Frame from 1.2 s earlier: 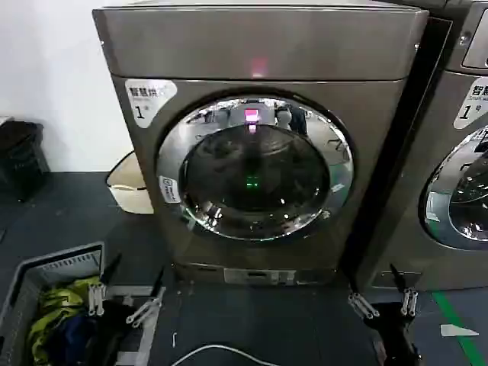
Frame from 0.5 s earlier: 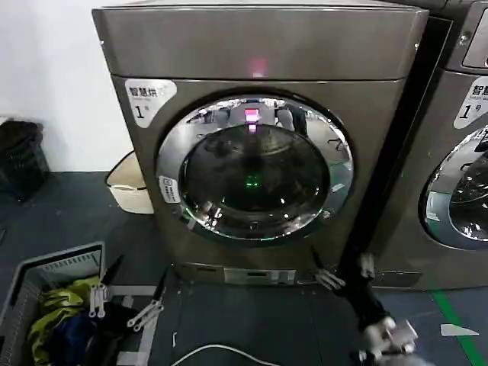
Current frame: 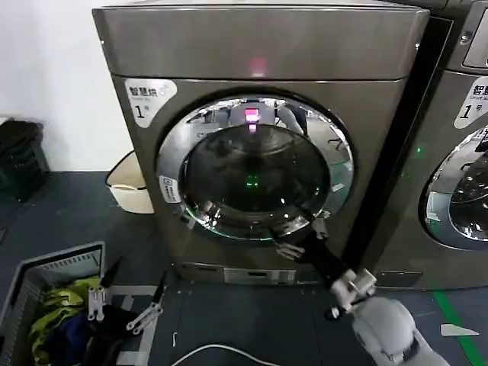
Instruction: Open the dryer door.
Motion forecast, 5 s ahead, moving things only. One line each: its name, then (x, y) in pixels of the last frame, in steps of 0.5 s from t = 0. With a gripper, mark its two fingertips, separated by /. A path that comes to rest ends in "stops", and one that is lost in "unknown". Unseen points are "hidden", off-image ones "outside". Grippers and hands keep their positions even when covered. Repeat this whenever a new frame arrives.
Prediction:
round chrome-rimmed dryer door: (255, 168) (255, 168) (255, 168) (255, 168) (255, 168) (251, 176) (246, 185) (248, 200) (261, 223) (264, 228) (275, 232)
left gripper: (122, 256)/(165, 270) (120, 257)/(164, 271) (117, 258)/(163, 271) (111, 257)/(159, 270) (109, 257)/(157, 270) (97, 257)/(146, 268) (83, 257)/(133, 266) (73, 249)/(122, 258) (69, 230)/(115, 242) (124, 224)/(159, 253) (191, 221)/(215, 266)
right gripper: (269, 229)/(299, 207) (235, 220)/(264, 196) (200, 211)/(230, 185) (173, 204)/(200, 179) (163, 201)/(187, 175) (159, 227)/(179, 192) (157, 261)/(172, 213) (168, 300)/(173, 243) (201, 350)/(188, 287) (268, 308)/(274, 254) (328, 257)/(358, 211)

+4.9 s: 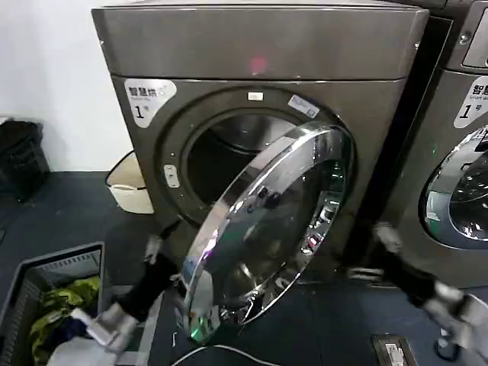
round chrome-rimmed dryer door: (265, 230) (313, 243) (360, 256) (399, 247) (433, 223) (449, 209) (446, 218) (443, 225) stops
left gripper: (180, 221)/(204, 267) (234, 218)/(259, 261) (287, 215)/(314, 255) (334, 208)/(358, 252) (375, 199)/(397, 250) (388, 197)/(405, 252) (395, 221)/(417, 271) (335, 250)/(350, 291) (223, 274)/(223, 307) (103, 288)/(114, 299) (88, 290)/(95, 303)

